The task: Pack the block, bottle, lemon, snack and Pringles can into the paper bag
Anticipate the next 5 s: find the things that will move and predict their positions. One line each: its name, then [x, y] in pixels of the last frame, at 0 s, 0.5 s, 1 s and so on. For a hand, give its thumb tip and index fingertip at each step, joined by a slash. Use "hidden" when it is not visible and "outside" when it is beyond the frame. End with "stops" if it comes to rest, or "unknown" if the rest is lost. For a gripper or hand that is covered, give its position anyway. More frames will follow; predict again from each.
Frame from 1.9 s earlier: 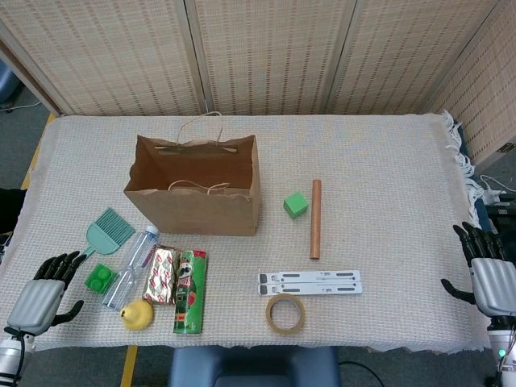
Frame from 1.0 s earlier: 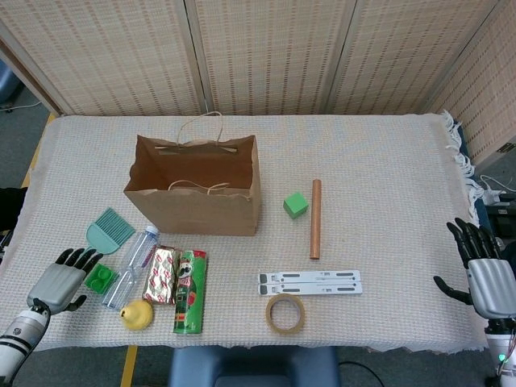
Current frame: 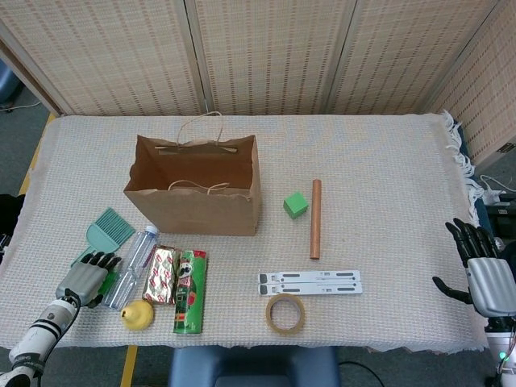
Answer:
green studded toy block: [105, 280] [95, 276] [59, 200] [117, 149] [172, 164] [177, 182] hidden hidden hidden hidden hidden
brown paper bag: [196, 185] [196, 185] [196, 185] [196, 185] [196, 185] [195, 185] [189, 186] [123, 174] [159, 164] [192, 166] [190, 165]
left robot hand: [102, 297]/[120, 259] [92, 290]/[103, 262] [70, 214]/[56, 183] [129, 164]/[115, 130] [178, 178]/[173, 139] [171, 181]/[164, 136] [128, 185]/[130, 156] [78, 238]/[81, 221] [124, 222]/[127, 209] [153, 208]/[160, 183] [134, 193]/[126, 140]

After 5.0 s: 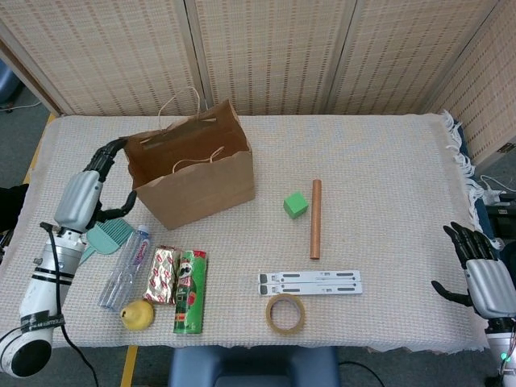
clear plastic bottle: [126, 268] [126, 268] [126, 268] [126, 269] [128, 269] [127, 268] [104, 253] [64, 209] [59, 160] [118, 141] [173, 155]
yellow lemon: [137, 314] [137, 314] [137, 314] [137, 314] [139, 316] [142, 318] [146, 320] stops
left robot hand: [134, 193]/[126, 140] [84, 228]/[83, 191] [110, 262]/[116, 243] [133, 287]/[146, 280] [138, 281]/[152, 274] [136, 279]/[147, 273] [111, 266]/[121, 259] [67, 223]/[67, 200] [69, 172]/[57, 143] [131, 153]/[125, 123] [180, 173]/[173, 135]

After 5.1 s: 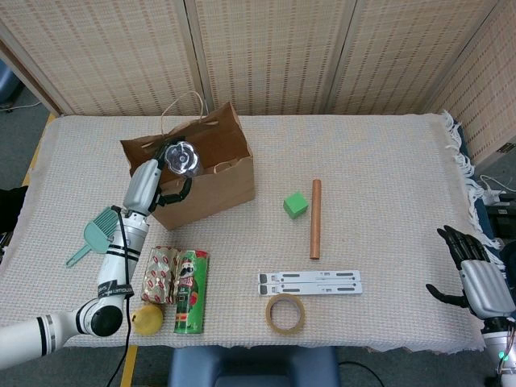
clear plastic bottle: [184, 160] [199, 148] hidden hidden hidden hidden hidden hidden hidden hidden hidden
left robot hand: [189, 179]/[182, 139] [160, 173]/[152, 131] [89, 211]/[94, 196] [92, 279]/[111, 258] [105, 340]/[141, 315] [110, 339]/[144, 311] [120, 340]/[154, 311] [129, 334]/[162, 307] [131, 333]/[163, 308] [131, 333]/[165, 308] [134, 326]/[162, 307]

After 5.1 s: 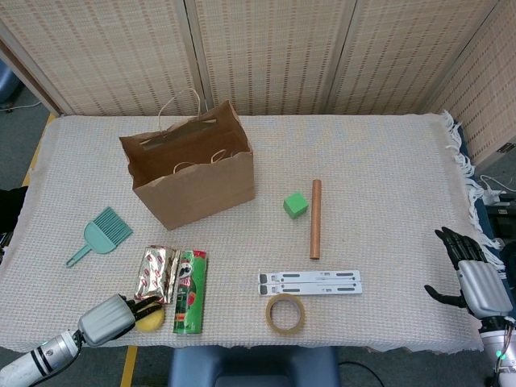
yellow lemon: [148, 317] [133, 288] [96, 215] [108, 152] [175, 159] [181, 181] hidden hidden hidden hidden hidden
gold foil snack packet: [157, 274] [147, 266] stops
left robot hand: [135, 325]/[161, 306] [118, 292]/[139, 273] [83, 227]/[94, 198] [99, 170]/[101, 135] [159, 168]/[171, 136] [153, 171]/[161, 132] [115, 197]/[123, 174] [88, 280]/[96, 264] [119, 303]/[132, 264] [129, 301]/[141, 262] [139, 292]/[151, 258]

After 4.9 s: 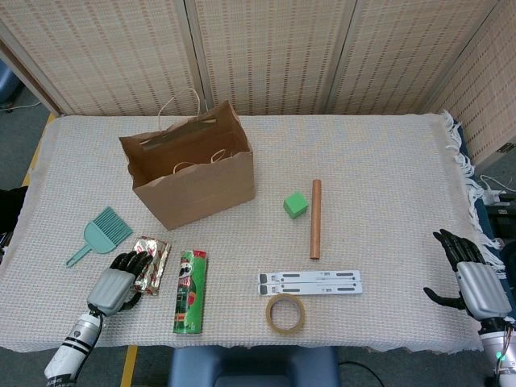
gold foil snack packet: [147, 266] [145, 264] [100, 252] [36, 202] [107, 165] [160, 158] [177, 164] hidden hidden hidden hidden
left robot hand: [139, 293]/[152, 257] [139, 288]/[151, 260] [93, 268]/[102, 241] [31, 215]/[26, 188] [101, 180]/[100, 150] [152, 171]/[156, 142] [168, 175]/[174, 148] [150, 183]/[152, 153] [100, 233]/[108, 230] [153, 289]/[169, 281] [182, 319]/[193, 314]

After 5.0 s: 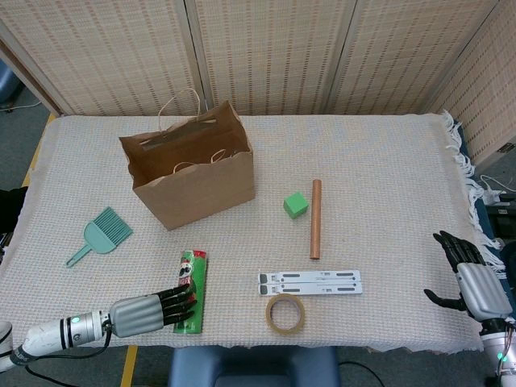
green Pringles can: [190, 292] [190, 292] [188, 293] [166, 292] [105, 229] [61, 167] [122, 149] [161, 143] [189, 163] [207, 148] [206, 150]
left robot hand: [182, 319]/[193, 314] [192, 319]/[206, 314] [193, 320]/[209, 317] [170, 318]/[190, 314] [121, 254]/[134, 233] [76, 187]/[64, 141] [132, 165]/[113, 117] [169, 160]/[157, 110] [194, 181]/[189, 132] [164, 190]/[159, 143] [60, 267]/[55, 224]

